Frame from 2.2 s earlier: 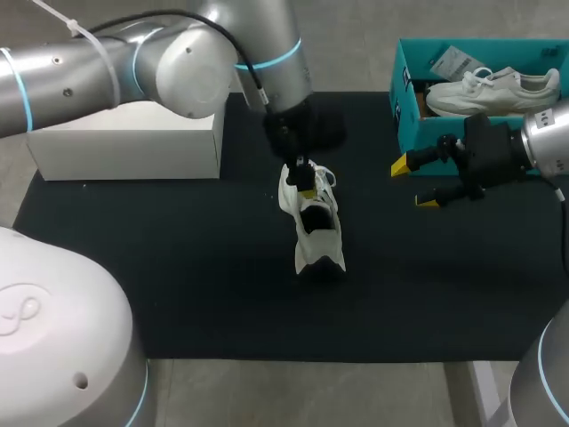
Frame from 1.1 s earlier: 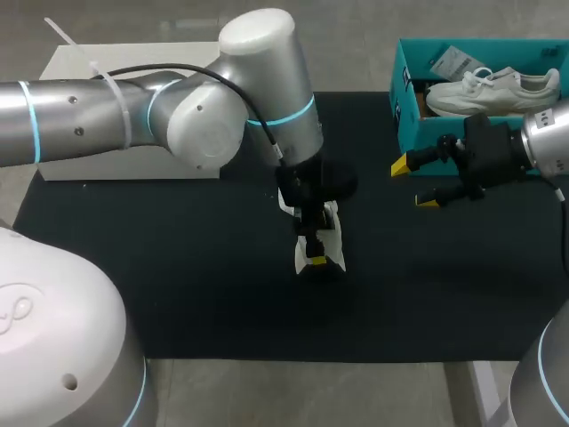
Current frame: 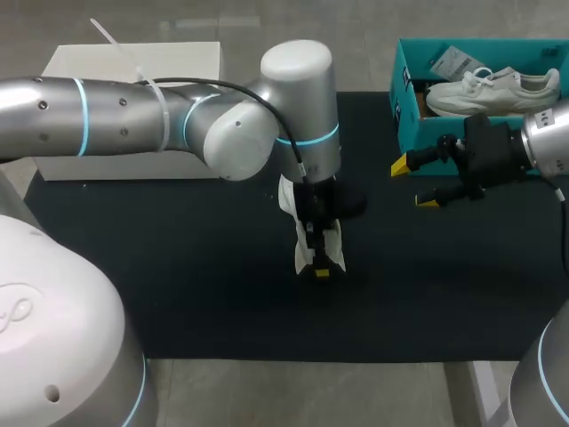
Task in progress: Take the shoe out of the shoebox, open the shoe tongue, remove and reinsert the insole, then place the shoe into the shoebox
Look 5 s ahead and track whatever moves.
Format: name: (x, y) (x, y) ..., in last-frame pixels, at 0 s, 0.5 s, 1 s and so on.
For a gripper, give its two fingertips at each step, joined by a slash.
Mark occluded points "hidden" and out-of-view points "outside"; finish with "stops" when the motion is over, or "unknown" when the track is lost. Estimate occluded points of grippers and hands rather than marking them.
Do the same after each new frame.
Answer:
white sneaker with black logo: (314, 220) (314, 220) (315, 206) (302, 168) (289, 131) (288, 129) (280, 121) (263, 105) (218, 83) (168, 59) (118, 59)
robot's left gripper: (322, 243)/(324, 274) (323, 253)/(324, 270) (319, 252)/(318, 256) (305, 217)/(304, 221) (288, 166)/(287, 170) (286, 163)/(285, 167) (286, 163)/(285, 167) (266, 146)/(265, 149) (205, 110)/(203, 113) (144, 90)/(141, 93) (95, 84)/(91, 86)

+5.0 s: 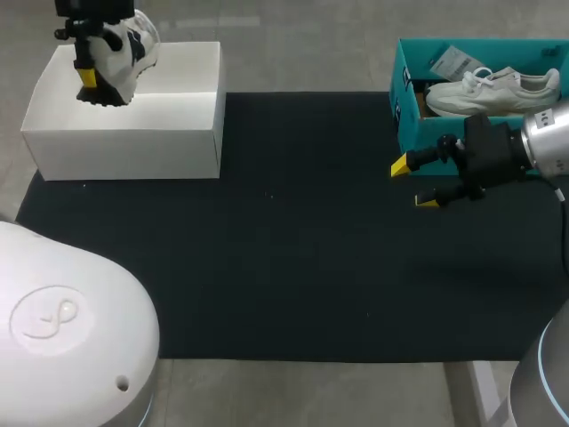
white sneaker with black logo: (118, 59) (111, 57) (87, 50) (72, 50) (74, 56) (82, 54) (86, 53) (91, 62) (99, 75) (112, 96) (124, 123)
robot's left gripper: (95, 84)/(91, 86) (89, 83)/(86, 85) (60, 73)/(56, 76) (37, 76)/(33, 78) (28, 83)/(22, 85) (22, 73)/(15, 74) (16, 65)/(9, 64) (17, 61)/(10, 60) (29, 71)/(22, 70) (51, 99)/(45, 97) (60, 127)/(55, 126)

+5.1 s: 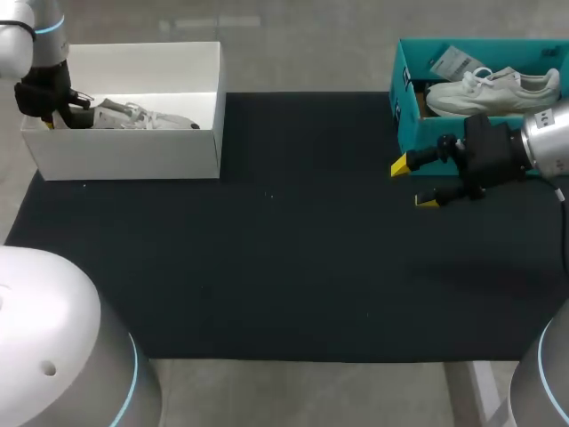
robot's left gripper: (63, 133)/(58, 132) (68, 149)/(61, 147) (82, 136)/(48, 129) (80, 97)/(37, 100) (63, 57)/(17, 64) (68, 48)/(24, 59) (98, 27)/(60, 44) (95, 24)/(76, 48) (94, 23)/(81, 49) stops
robot's right gripper: (392, 174)/(414, 200) (392, 174)/(414, 200) (392, 174)/(414, 200) (392, 174)/(414, 200) (392, 174)/(414, 200) (392, 174)/(414, 200) (392, 174)/(414, 200) (435, 142)/(460, 160) (477, 97)/(507, 114) (481, 95)/(513, 109) (508, 75)/(548, 74)

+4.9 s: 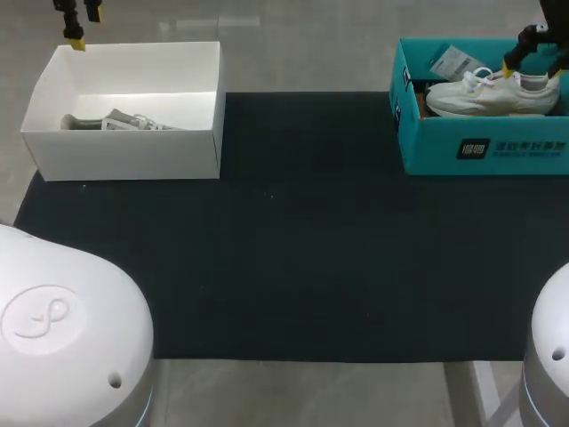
white sneaker: (494, 96) (494, 96) (494, 96) (494, 96) (494, 96) (494, 96) (494, 96) (494, 94) (497, 85) (495, 65) (491, 37)
robot's right gripper: (505, 77)/(544, 76) (516, 72)/(557, 73) (527, 79)/(567, 79) (531, 79)/outside (532, 81)/outside (532, 94)/outside (534, 103)/(559, 105) (546, 106)/(557, 106) (555, 94)/(560, 94) (552, 72)/(557, 73) (551, 43)/(557, 44)

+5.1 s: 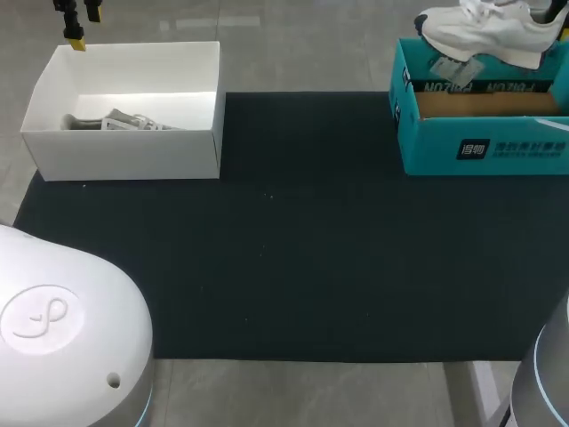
white sneaker: (491, 31) (474, 39) (447, 52) (405, 77) (362, 107) (333, 129) (332, 131) (335, 147) (339, 168) (340, 196) (334, 221)
robot's right gripper: (551, 39)/(557, 40) (544, 46)/(550, 46) (517, 55)/(524, 55) (477, 80)/(484, 81) (445, 109)/(452, 110) (418, 136)/(426, 137) (418, 136)/(426, 137) (431, 155)/(438, 156) (436, 173)/(443, 174) (425, 197)/(432, 198) (419, 220)/(426, 221)

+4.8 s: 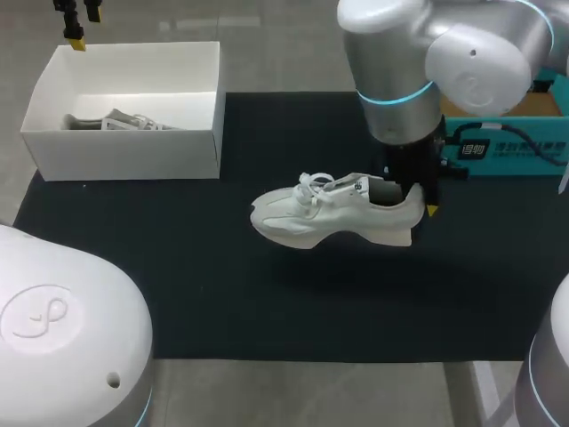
white sneaker: (337, 213) (331, 234) (328, 242) (331, 250) (335, 254) stops
robot's right gripper: (422, 212)/(429, 213) (412, 232)/(418, 232) (402, 245)/(408, 245) (411, 253)/(417, 254) (406, 261)/(422, 264) (382, 227)/(428, 235) (359, 202)/(410, 204) (366, 206)/(416, 206) (368, 217)/(411, 200) (382, 219)/(406, 188) (425, 236)/(423, 196)

